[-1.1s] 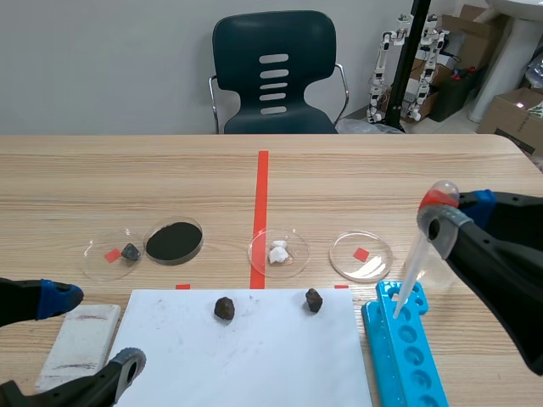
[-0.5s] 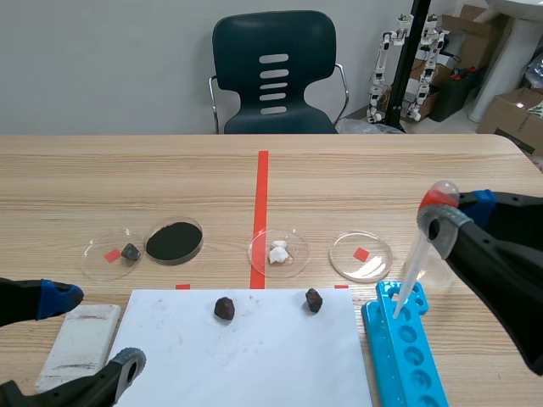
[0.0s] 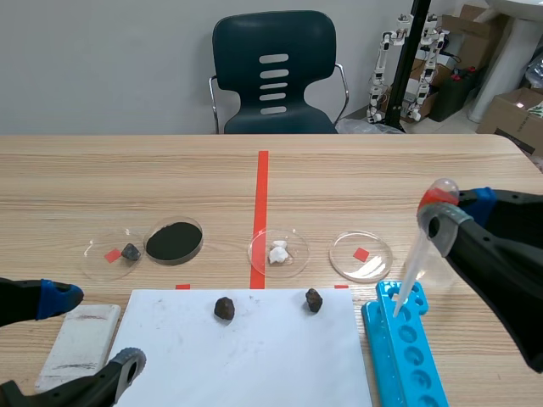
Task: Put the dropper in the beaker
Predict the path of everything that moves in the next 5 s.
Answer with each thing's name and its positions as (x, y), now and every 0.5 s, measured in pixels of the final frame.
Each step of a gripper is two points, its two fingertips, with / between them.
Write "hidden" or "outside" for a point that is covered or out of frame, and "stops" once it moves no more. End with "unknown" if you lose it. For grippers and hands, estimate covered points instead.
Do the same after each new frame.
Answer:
clear plastic dropper with red band: (426, 233) (435, 201) (457, 169) (468, 161) (458, 185) (448, 210) (438, 220) stops
right gripper: (424, 210)/(447, 203) (437, 175)/(456, 169) (465, 140)/(481, 136) (479, 130)/(494, 127) (467, 158)/(481, 155) (455, 185)/(468, 183) (433, 199)/(476, 185) (426, 201)/(492, 172) (430, 206)/(497, 170) (432, 214)/(499, 175) (433, 215)/(500, 176)

